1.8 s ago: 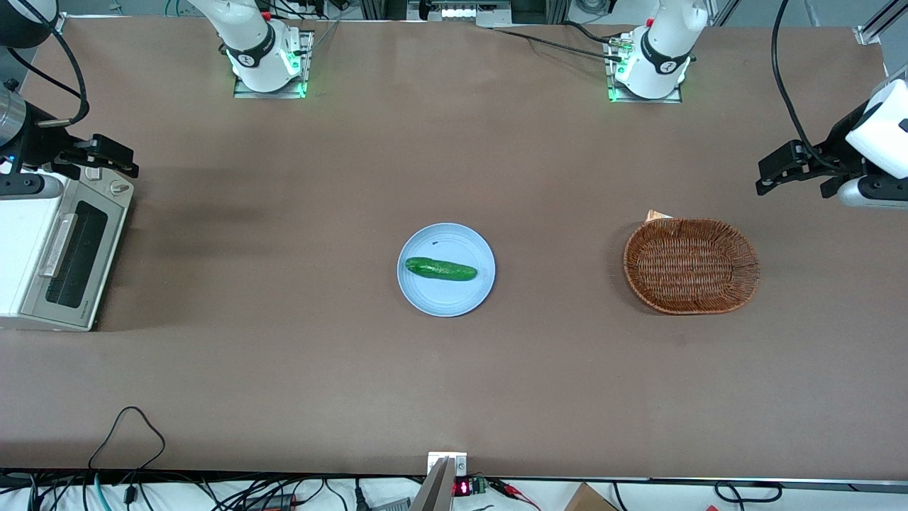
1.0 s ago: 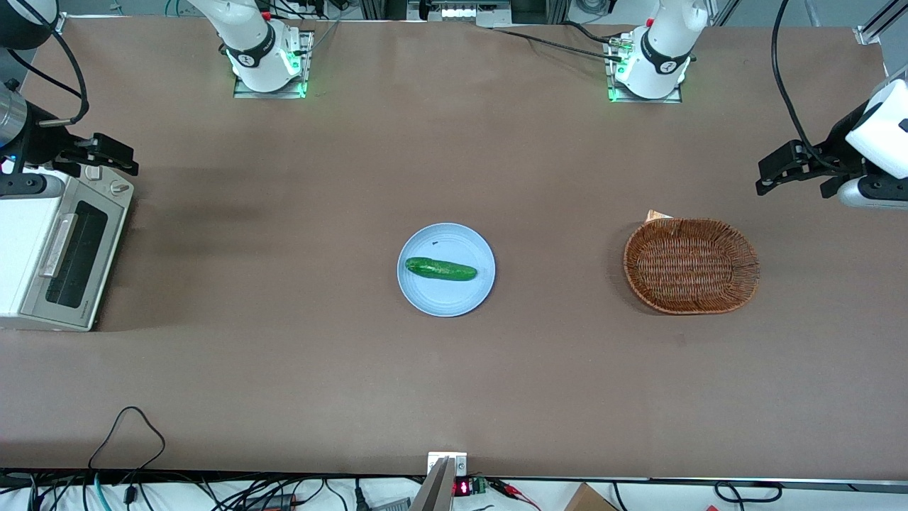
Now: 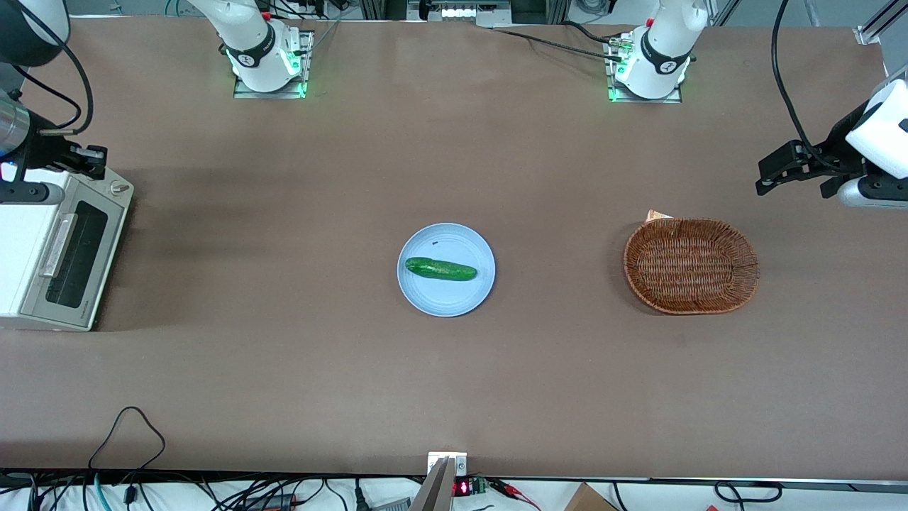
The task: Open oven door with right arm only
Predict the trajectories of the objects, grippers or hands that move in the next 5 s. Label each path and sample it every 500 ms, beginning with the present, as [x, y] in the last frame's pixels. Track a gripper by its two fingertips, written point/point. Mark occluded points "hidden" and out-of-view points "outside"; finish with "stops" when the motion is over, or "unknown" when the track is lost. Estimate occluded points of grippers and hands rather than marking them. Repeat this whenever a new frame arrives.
gripper: [99, 175]/[100, 175] [75, 202]/[75, 202] [43, 226]/[44, 226] [41, 247]/[41, 247] [43, 247]/[43, 247] [47, 243]/[47, 243] [49, 242]/[50, 242] [51, 242]/[51, 242] [54, 242]/[55, 243] [67, 244]/[67, 245] [81, 247]/[81, 247]

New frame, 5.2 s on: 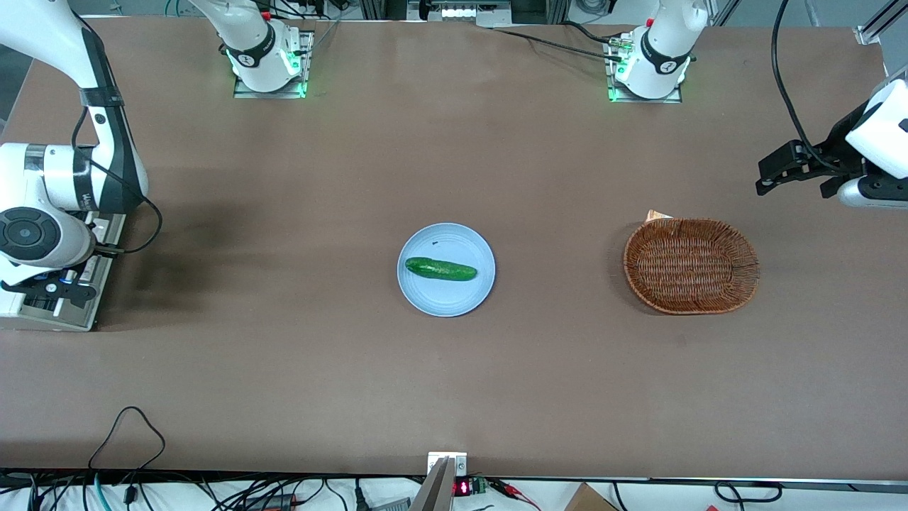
oven door with glass window: [85, 255] [90, 257] [95, 257] [102, 258] [109, 259] [117, 261] [124, 263] [129, 265] [132, 266] [134, 267] [138, 269]
gripper: [86, 248]/[87, 248] [104, 251]/[105, 251] [115, 253]/[116, 253] [129, 256]/[129, 256] [144, 260]/[144, 260] [157, 264]/[158, 264] [163, 265]/[164, 265] [171, 266]/[172, 266] [174, 266]/[176, 266] [175, 266]/[197, 268] [174, 263]/[215, 268]

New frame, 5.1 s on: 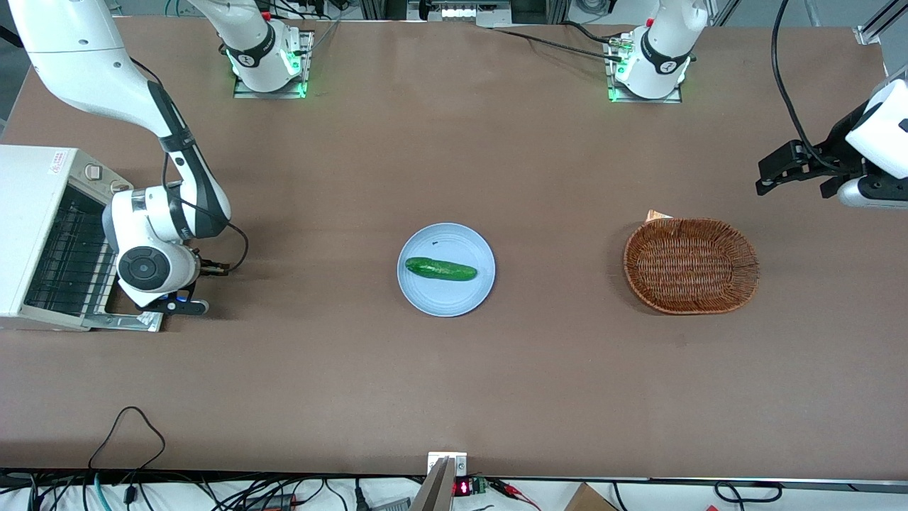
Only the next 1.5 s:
gripper: [173, 263]/[214, 268] [156, 245]/[201, 255] [132, 197]/[179, 208] [102, 165]/[153, 171]

